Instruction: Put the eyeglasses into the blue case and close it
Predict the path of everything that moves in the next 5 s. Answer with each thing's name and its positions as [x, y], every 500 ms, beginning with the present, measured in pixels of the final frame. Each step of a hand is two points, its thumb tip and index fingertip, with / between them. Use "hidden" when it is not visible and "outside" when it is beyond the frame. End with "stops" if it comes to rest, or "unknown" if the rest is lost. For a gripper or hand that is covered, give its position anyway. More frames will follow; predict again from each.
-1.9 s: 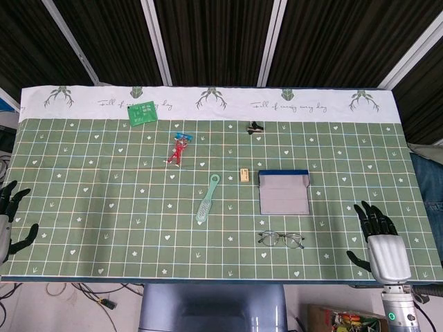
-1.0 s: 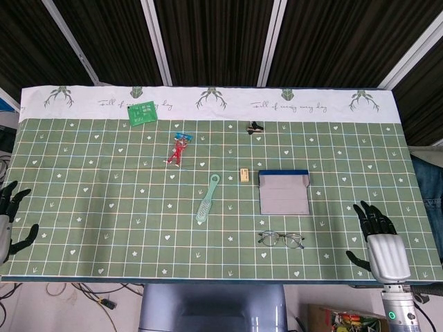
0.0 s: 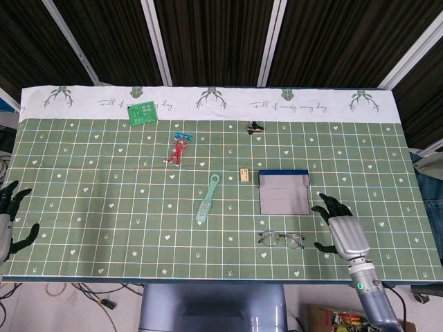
wire-rimmed eyeglasses: [281, 239] [281, 239] [281, 239] [281, 239] [281, 239] [281, 239] [280, 239] [282, 230] [288, 207] [291, 193] [284, 189]
right robot hand: [315, 243]/[311, 209] [295, 239]/[292, 217] [287, 239]/[286, 225] [282, 239]/[282, 230] [281, 236]/[281, 232] [280, 236]/[280, 233] [279, 237]/[279, 234] [281, 227]/[281, 224] [287, 204]/[287, 201] [289, 190]/[289, 187] [282, 186]/[282, 183]

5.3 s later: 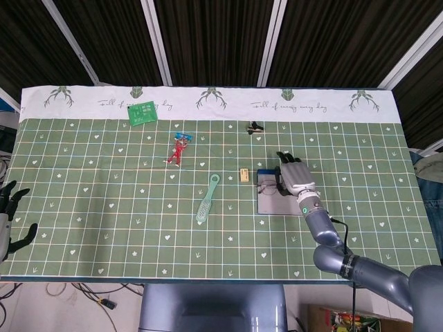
right robot hand: [278, 184]/[278, 181] [280, 181]/[279, 178] [283, 180]/[282, 176] [285, 181]/[284, 177] [286, 185]/[285, 179] [285, 191]/[282, 171] [287, 205]/[281, 178] [288, 210]/[281, 181] [288, 211]/[282, 183] [289, 210]/[281, 183] [290, 206]/[282, 180]

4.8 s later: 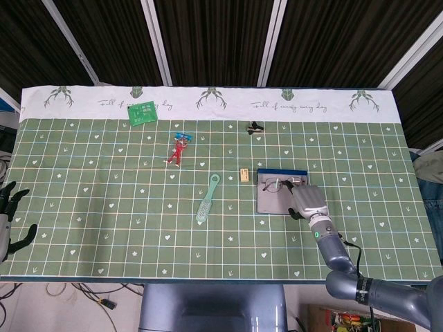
right robot hand: [289, 208]/[281, 183] [291, 203]/[284, 177] [291, 202]/[284, 176] [291, 208]/[285, 178] [293, 220]/[287, 187] [291, 224]/[286, 191] [287, 221]/[282, 190] [284, 219]/[280, 189] [282, 216]/[280, 189] stops

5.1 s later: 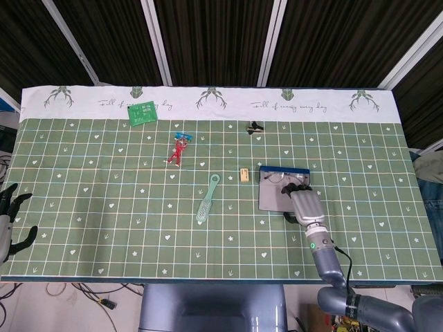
wire-rimmed eyeglasses: [287, 178] [287, 176] [287, 172] [287, 169] [287, 169] [286, 169] [285, 171] [280, 181] [281, 185] [282, 181] [281, 180]
blue glasses case: [284, 189] [284, 186] [284, 180] [284, 172] [284, 172] [284, 172] [282, 173] [278, 182] [279, 186] [280, 181] [280, 178]
right robot hand: [284, 213]/[282, 192] [284, 210]/[282, 190] [284, 201]/[282, 184] [287, 187]/[285, 172] [284, 186]/[284, 178] [283, 186]/[283, 182] [283, 188]/[283, 185] [283, 195]/[283, 191] [286, 194]/[286, 190] [286, 188]/[286, 183] [286, 182]/[285, 176]

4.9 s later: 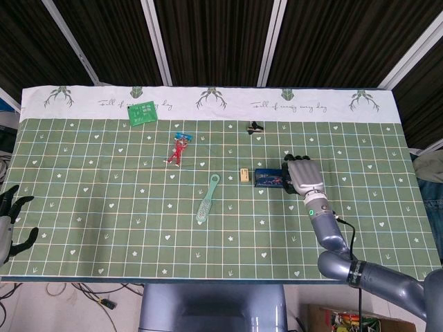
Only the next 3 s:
right robot hand: [285, 183]/[284, 178] [289, 176]/[285, 170] [288, 175]/[284, 169] [285, 172]/[282, 160] [283, 171]/[278, 144] [292, 181]/[287, 145] [321, 210]/[323, 165]

